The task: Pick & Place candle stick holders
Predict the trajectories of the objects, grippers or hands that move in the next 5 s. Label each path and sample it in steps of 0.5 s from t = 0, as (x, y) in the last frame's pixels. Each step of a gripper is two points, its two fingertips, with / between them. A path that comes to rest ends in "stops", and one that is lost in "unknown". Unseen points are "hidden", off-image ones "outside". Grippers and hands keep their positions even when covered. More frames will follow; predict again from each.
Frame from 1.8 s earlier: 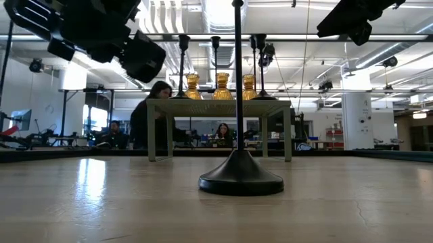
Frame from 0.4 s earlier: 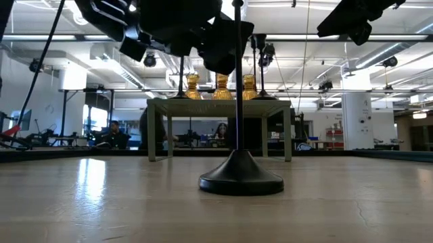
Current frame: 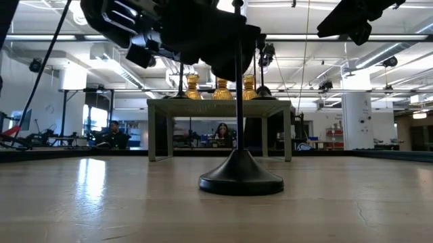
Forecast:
black candlestick holder: (240, 90) (235, 69) (226, 45) (221, 47) (222, 54) (223, 59) stops
robot's left gripper: (250, 34)/(235, 24) (272, 51)/(272, 50) (226, 17)/(227, 16) (223, 33)/(224, 32) (222, 42)/(223, 42) (223, 47)/(224, 47) (222, 49)/(223, 49) (219, 50)/(222, 49) (218, 50)/(223, 49) (212, 48)/(220, 47) (212, 40)/(220, 38)
robot's right gripper: (318, 31)/(318, 36) (322, 37)/(322, 40) (321, 36)/(321, 39) (321, 36)/(321, 40) (321, 36)/(321, 39) (321, 36)/(321, 40) (321, 36)/(321, 39) (322, 38)/(321, 42) (322, 39)/(322, 42) (322, 42)/(322, 45) (324, 49)/(324, 53)

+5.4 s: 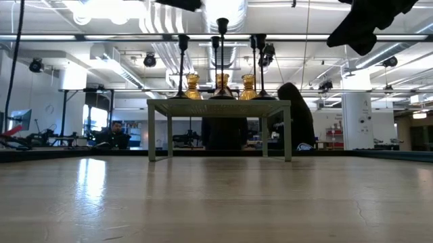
robot's left gripper: (196, 11)/(202, 8) outside (93, 9)/(93, 9) (96, 34)/(96, 34) (97, 71)/(96, 70) (102, 76)/(101, 75) stops
robot's right gripper: (329, 42)/(328, 45) (335, 21)/(335, 21) (351, 26)/(351, 26) (361, 37)/(361, 37) (358, 53)/(358, 53) (356, 61)/(356, 61) stops

